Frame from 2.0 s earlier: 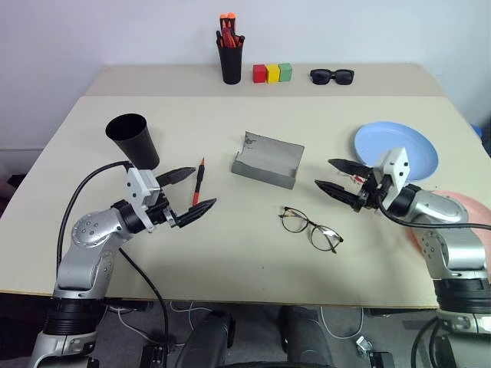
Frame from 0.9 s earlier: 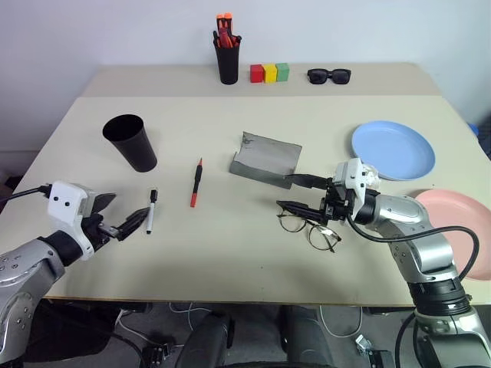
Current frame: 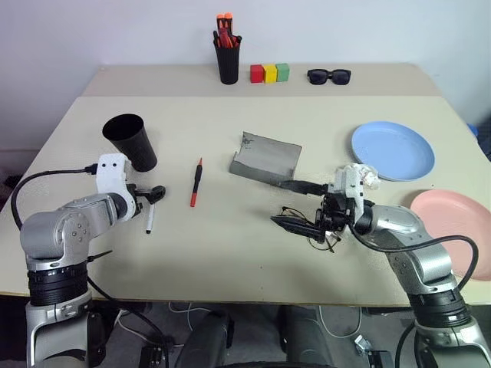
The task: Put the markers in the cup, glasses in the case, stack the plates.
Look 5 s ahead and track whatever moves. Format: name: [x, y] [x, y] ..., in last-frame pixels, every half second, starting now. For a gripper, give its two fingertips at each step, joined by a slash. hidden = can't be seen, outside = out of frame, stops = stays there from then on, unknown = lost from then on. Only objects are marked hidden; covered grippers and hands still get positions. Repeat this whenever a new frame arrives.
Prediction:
white marker with black cap: [151, 211] [162, 193] [174, 176] [175, 125] [92, 80] [100, 94] hidden [121, 147] stops
red and black marker: [197, 182] [197, 182] [197, 182] [197, 182] [192, 183] [192, 183] [192, 183] [192, 183] [191, 184] [190, 185] [158, 142]
gray glasses case: [267, 160] [267, 160] [267, 160] [267, 160] [260, 159] stops
round thin-framed eyeglasses: [310, 229] [310, 229] [310, 229] [310, 229] [304, 227] [304, 227] [304, 227] [304, 227] [302, 226] stops
pink plate: [460, 235] [460, 235] [460, 235] [460, 235] [456, 231] [456, 231] [454, 229] [449, 226] stops
crumpled white paper: [361, 176] [361, 176] [361, 176] [361, 176] [355, 174] [355, 174] [355, 174] hidden hidden [347, 170] [347, 170]
left gripper: [138, 192]/[164, 190] [156, 172]/[175, 172] [175, 152]/[186, 153] [180, 95]/[186, 97] [82, 45]/[91, 46] [84, 73]/[104, 72] [106, 101]/[143, 101] [172, 153]/[204, 153] [178, 163]/[198, 162] [184, 170]/[193, 171] [154, 125]/[161, 126]
right gripper: [277, 183]/[270, 218] [279, 180]/[270, 215] [280, 176]/[270, 212] [282, 170]/[269, 207] [282, 168]/[269, 204] [281, 167]/[268, 203] [286, 164]/[273, 200] [300, 159]/[286, 193] [301, 156]/[287, 190] [300, 154]/[285, 189] [297, 152]/[282, 187]

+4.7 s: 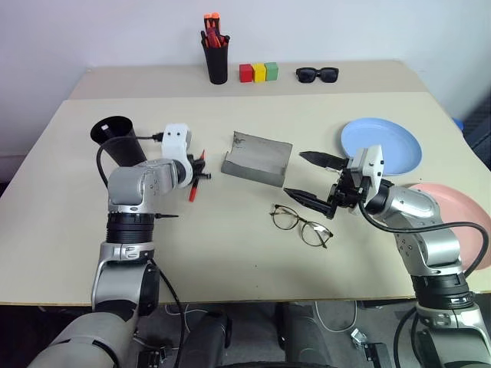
red and black marker: [198, 176] [131, 120] [91, 87] hidden hidden [124, 141] stops
gray glasses case: [256, 159] [256, 159] [256, 159] [256, 159] [256, 159] [254, 161] [239, 171] [217, 191] stops
round thin-framed eyeglasses: [300, 225] [300, 225] [300, 225] [300, 225] [300, 225] [300, 225] [300, 225] [300, 225] [300, 225] [300, 225] [293, 213]
left gripper: [199, 161]/[205, 163] [124, 101]/[131, 101] [83, 73]/[101, 73] [110, 76]/[145, 83] [187, 97]/[214, 117] [253, 158]/[262, 178] [240, 183]/[244, 192] [214, 203]/[218, 213] [208, 195]/[214, 219] [202, 188]/[209, 224] [187, 191]/[196, 229]
right gripper: [298, 153]/[283, 189] [296, 151]/[281, 187] [293, 149]/[278, 185] [293, 148]/[277, 185] [297, 149]/[280, 184] [302, 148]/[284, 182] [305, 147]/[285, 180] [303, 149]/[283, 183] [303, 171]/[285, 202] [304, 192]/[287, 222] [299, 188]/[286, 211]

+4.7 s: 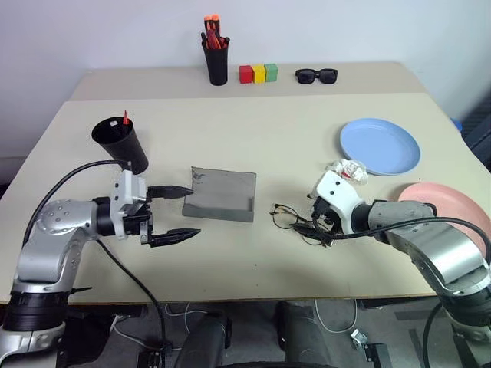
gray glasses case: [219, 195] [218, 195] [216, 195] [215, 195] [215, 195] [215, 195] [215, 195] [215, 195] [214, 201] [214, 211] [213, 216]
round thin-framed eyeglasses: [300, 225] [288, 204] [276, 183] [245, 163] [227, 179] [218, 195] [217, 202] [217, 203] hidden hidden hidden
left gripper: [193, 191]/[201, 230] [182, 190]/[192, 228] [171, 190]/[183, 226] [160, 190]/[175, 225] [159, 191]/[174, 226] [159, 192]/[175, 227] [161, 191]/[178, 226] [172, 140]/[184, 155] [191, 140]/[196, 143] [201, 172]/[206, 175] [213, 158]/[221, 171]
right gripper: [308, 196]/[291, 225] [294, 183]/[282, 202] [280, 169]/[274, 180] [248, 155]/[245, 159] [230, 172]/[227, 175] [221, 186]/[217, 192] [222, 183]/[209, 205] [245, 146]/[226, 173] [251, 139]/[232, 168] [249, 139]/[228, 169] [272, 133]/[248, 160]

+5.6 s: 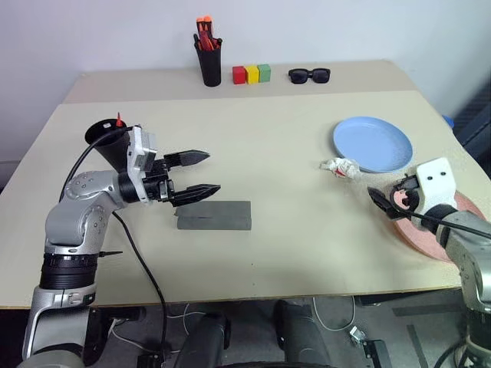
pink plate: [440, 222] [440, 222] [436, 129] [365, 134] [365, 136] [363, 136] [365, 136] stops
left gripper: [210, 155]/[221, 186] [213, 146]/[224, 179] [206, 137]/[222, 167] [201, 142]/[218, 171] [200, 142]/[218, 171] [203, 141]/[220, 170] [202, 144]/[221, 173] [201, 144]/[220, 173] stops
right gripper: [400, 184]/[367, 188] [397, 215]/[388, 224] [402, 133]/[396, 140] [343, 136]/[331, 145] [339, 121]/[311, 136] [323, 129]/[300, 143] [333, 124]/[316, 137] [342, 127]/[324, 140] [348, 148]/[323, 162] [344, 157]/[326, 169] [343, 158]/[329, 168]

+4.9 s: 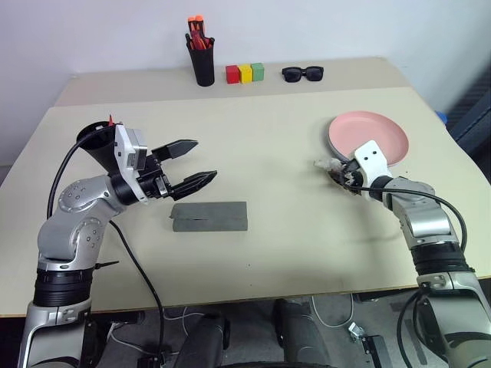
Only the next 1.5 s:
crumpled white paper: [338, 169] [345, 160] [353, 151] [357, 149]
right gripper: [341, 163]/[328, 173] [355, 138]/[334, 149] [369, 113]/[339, 125] [357, 90]/[325, 109]

